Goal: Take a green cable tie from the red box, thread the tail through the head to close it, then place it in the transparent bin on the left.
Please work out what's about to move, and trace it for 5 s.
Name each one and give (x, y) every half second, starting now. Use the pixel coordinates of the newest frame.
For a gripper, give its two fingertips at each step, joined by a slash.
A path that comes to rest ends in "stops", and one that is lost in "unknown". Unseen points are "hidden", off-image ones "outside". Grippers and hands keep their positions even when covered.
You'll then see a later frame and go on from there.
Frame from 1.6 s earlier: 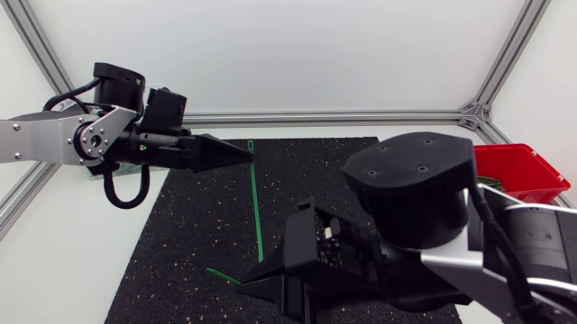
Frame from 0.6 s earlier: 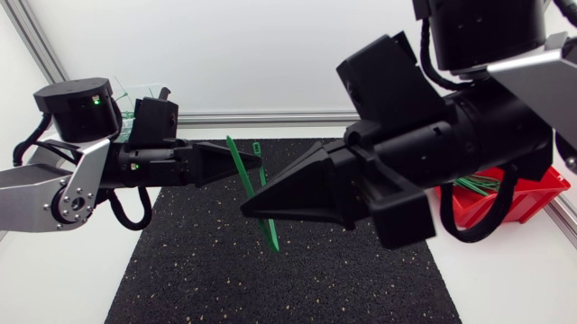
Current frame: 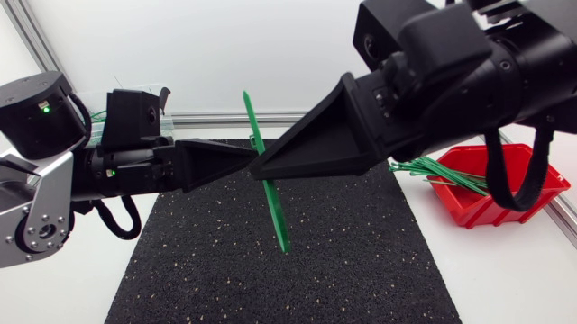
green cable tie: (268, 181) (270, 190) (273, 199) (276, 204) (279, 206) (278, 204) (278, 203) (278, 203) (277, 195) stops
robot's left gripper: (262, 158)/(262, 158) (263, 161)/(263, 161) (262, 158)/(262, 159) (269, 165)/(269, 165) (269, 168)/(269, 168) (268, 166)/(268, 166) (268, 165)/(268, 165) (273, 168)/(273, 169) (272, 165)/(272, 165) (272, 161)/(272, 161) (276, 168)/(276, 168)
robot's right gripper: (244, 176)/(244, 176) (236, 179)/(236, 179) (250, 192)/(250, 192) (249, 193)/(249, 193) (253, 187)/(253, 187) (253, 188)/(253, 188) (252, 189)/(252, 189) (250, 192)/(250, 192) (249, 165)/(249, 165) (251, 164)/(251, 164) (256, 162)/(256, 162)

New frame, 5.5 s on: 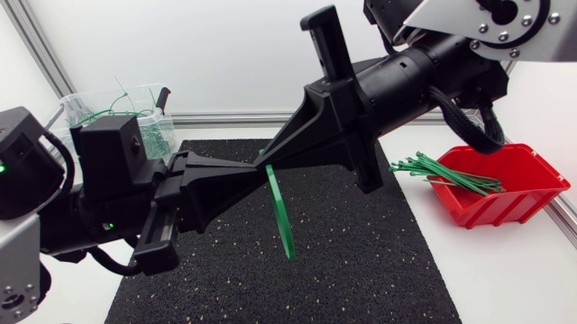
green cable tie: (278, 202) (273, 200) (268, 198) (268, 202) (267, 202) (266, 203) (266, 203) (272, 199) (276, 199) (252, 192) (193, 162)
robot's left gripper: (273, 175)/(273, 175) (272, 179)/(272, 179) (262, 171)/(262, 171) (264, 174)/(264, 174) (263, 174)/(263, 174) (262, 173)/(262, 173) (262, 173)/(262, 173) (267, 180)/(267, 180) (266, 184)/(266, 184) (245, 179)/(245, 180) (180, 149)/(180, 149)
robot's right gripper: (252, 167)/(253, 168) (253, 166)/(255, 169) (257, 142)/(272, 169) (257, 130)/(274, 161) (233, 136)/(250, 163) (237, 142)/(248, 158) (245, 146)/(248, 149) (242, 156)/(242, 156) (237, 172)/(237, 172) (243, 146)/(256, 162) (305, 151)/(340, 177)

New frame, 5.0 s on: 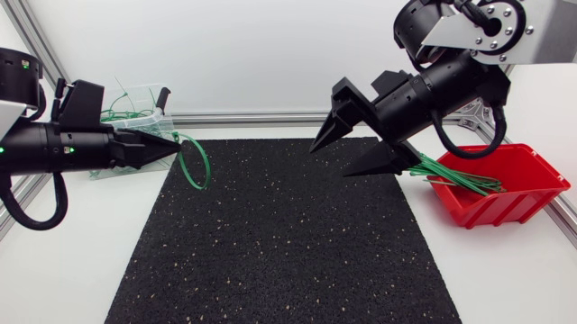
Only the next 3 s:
green cable tie: (193, 162) (101, 83) (88, 102) (96, 131) (97, 137) stops
robot's left gripper: (180, 149)/(180, 149) (81, 71)/(81, 71) (56, 62)/(79, 63) (43, 44)/(91, 48) (47, 57)/(103, 62) (49, 113)/(106, 116) (51, 150)/(108, 153)
robot's right gripper: (305, 151)/(340, 177) (350, 138)/(393, 155) (372, 144)/(416, 158) (415, 135)/(462, 146) (470, 152)/(524, 155) (487, 169)/(547, 168) (489, 190)/(552, 187)

